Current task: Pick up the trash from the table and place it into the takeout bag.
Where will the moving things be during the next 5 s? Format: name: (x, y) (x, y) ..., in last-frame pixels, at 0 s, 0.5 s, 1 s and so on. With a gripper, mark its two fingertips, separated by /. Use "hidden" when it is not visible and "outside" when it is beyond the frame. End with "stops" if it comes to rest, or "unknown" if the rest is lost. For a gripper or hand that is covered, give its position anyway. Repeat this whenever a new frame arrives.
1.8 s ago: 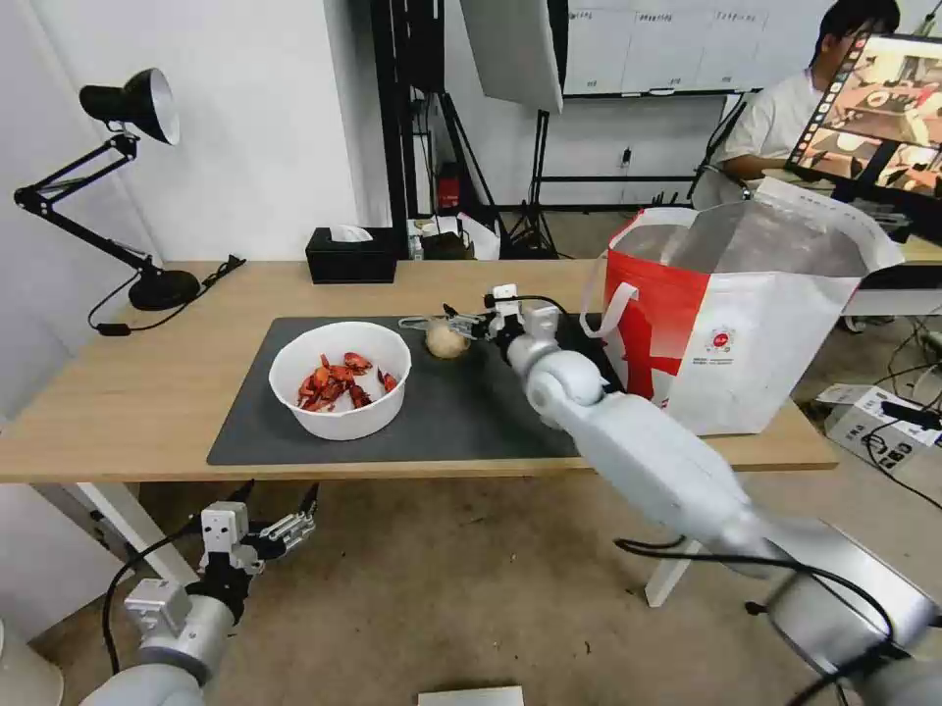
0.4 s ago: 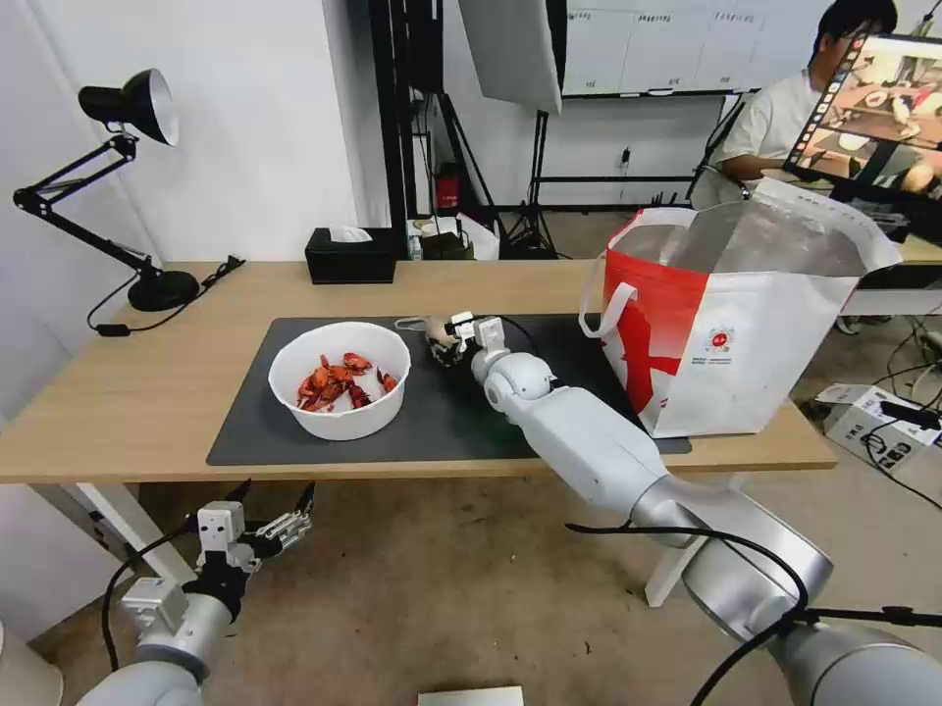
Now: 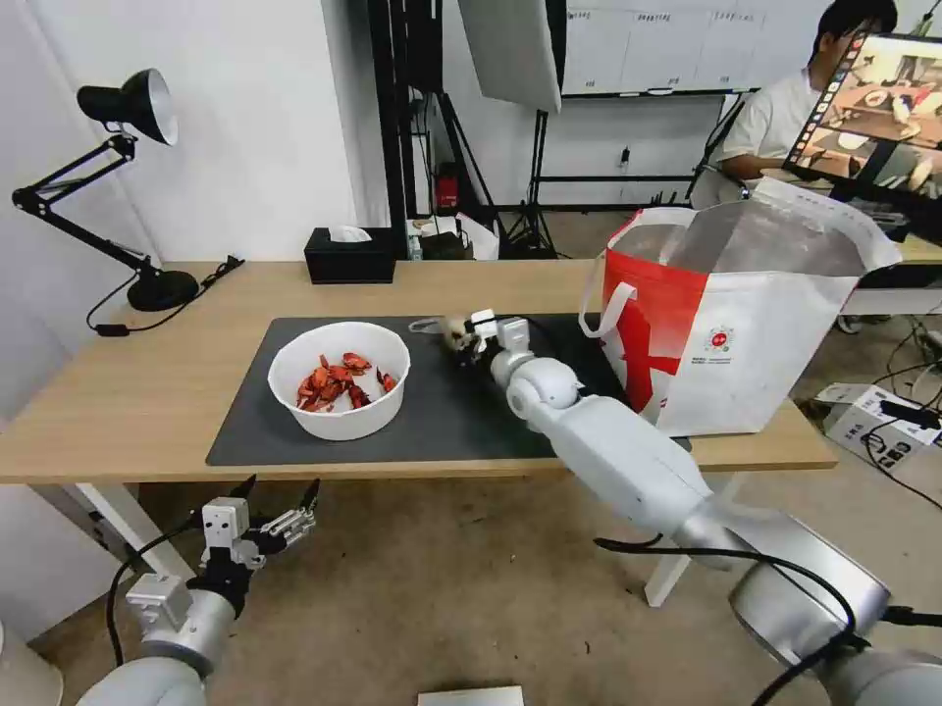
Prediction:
beige round trash in clear wrapper: (456, 334) (536, 240) (683, 187) hidden hidden hidden hidden hidden hidden hidden hidden
robot's left gripper: (251, 482)/(317, 484) (254, 484)/(321, 486) (258, 486)/(325, 489) (259, 484)/(327, 487) (265, 480)/(332, 485) (264, 478)/(332, 483) (261, 477)/(329, 480) (262, 478)/(330, 481) (264, 484)/(333, 487) (267, 486)/(336, 490) (268, 490)/(336, 494)
robot's right gripper: (458, 337)/(451, 339) (531, 248)/(526, 249) (689, 193)/(683, 193) (708, 212)/(681, 215) (738, 206)/(666, 215) (735, 205)/(652, 215) (662, 255)/(590, 262) (602, 364)/(541, 380) (593, 439)/(533, 459) (604, 465)/(543, 481) (603, 469)/(541, 486)

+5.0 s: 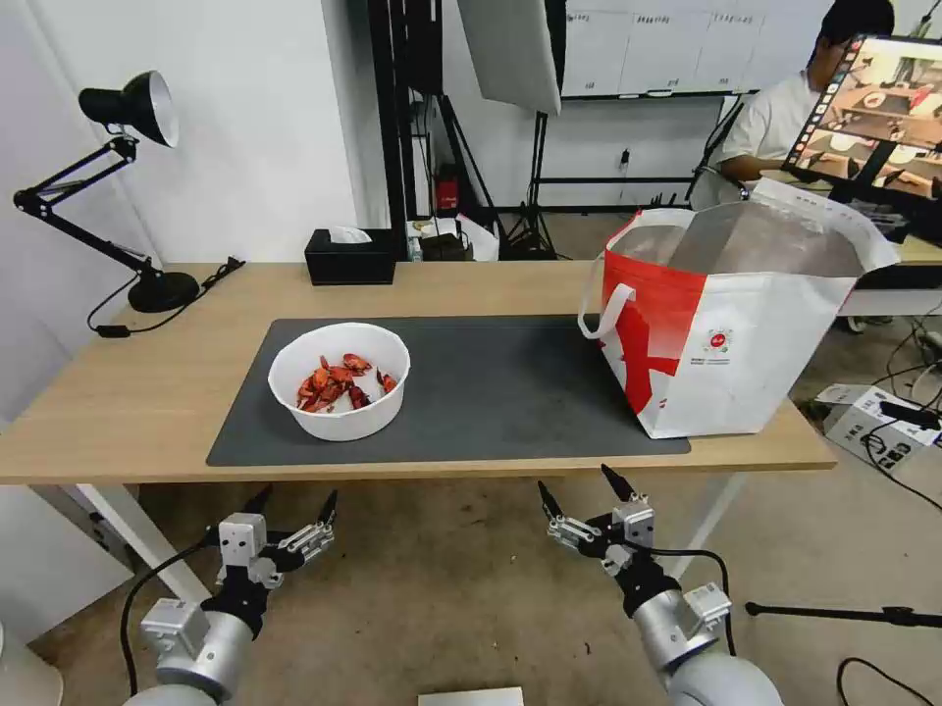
white bowl of crayfish shells: (340, 381) (340, 381) (340, 381) (340, 381) (340, 381) (340, 381) (340, 381) (340, 381) (339, 381) (373, 339) (408, 298)
robot's left gripper: (268, 490)/(336, 494) (267, 480)/(335, 485) (250, 400)/(319, 413) (222, 345)/(288, 358) (241, 369)/(297, 364) (259, 395)/(309, 381) (267, 397)/(316, 379) (275, 395)/(313, 381) (287, 389)/(298, 386) (299, 347)/(299, 347) (341, 273)/(342, 273)

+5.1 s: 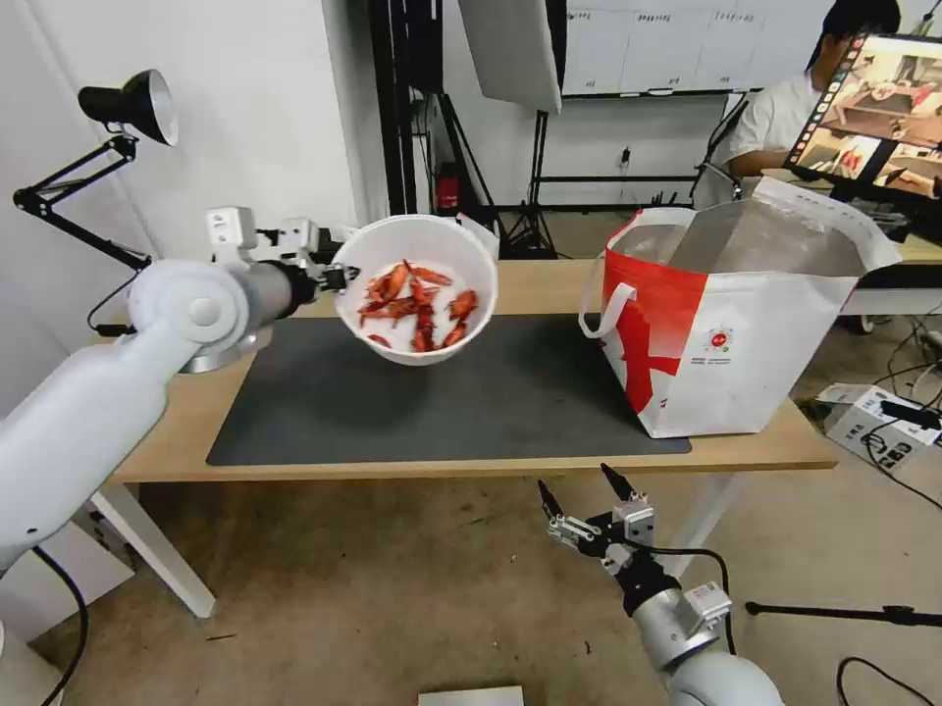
white bowl of crayfish shells: (415, 290) (494, 228) (573, 166) (683, 138) (693, 174) (713, 199) (727, 231) (689, 268) hidden hidden hidden
robot's left gripper: (353, 270)/(354, 270) (432, 239)/(432, 239) (505, 147)/(505, 147) (608, 121)/(609, 120) (621, 151)/(621, 151) (639, 169)/(639, 169) (672, 196)/(672, 196) (671, 205)/(699, 216) (653, 198)/(718, 220) (585, 191)/(651, 211) (484, 226)/(542, 242)

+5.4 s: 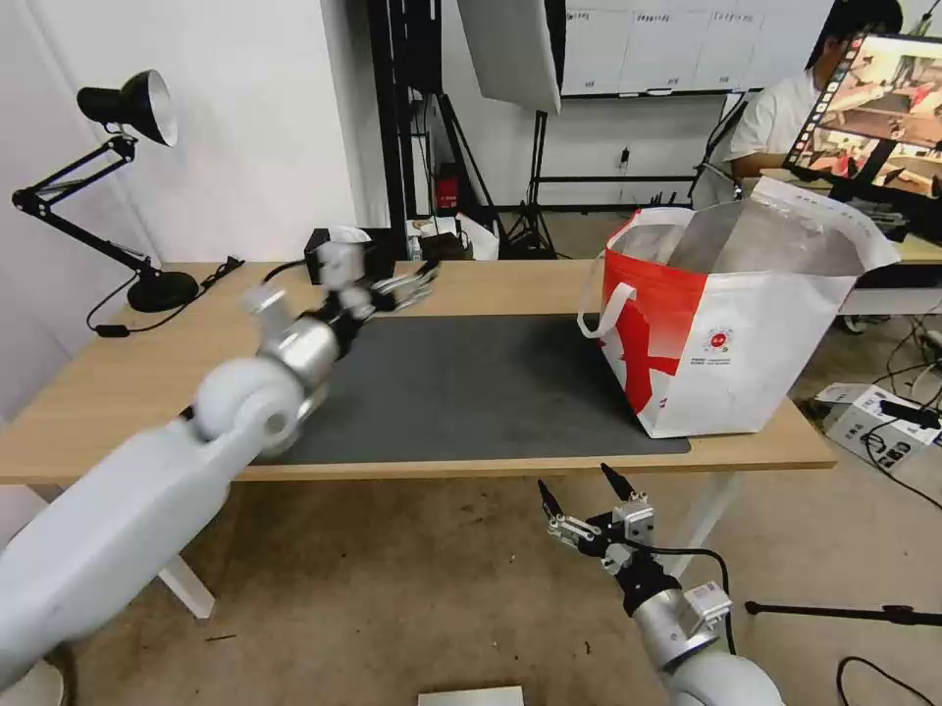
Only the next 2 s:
robot's left gripper: (374, 252)/(431, 262) (292, 330)/(351, 339) (228, 399)/(293, 399) (217, 486)/(285, 485) (219, 485)/(287, 486)

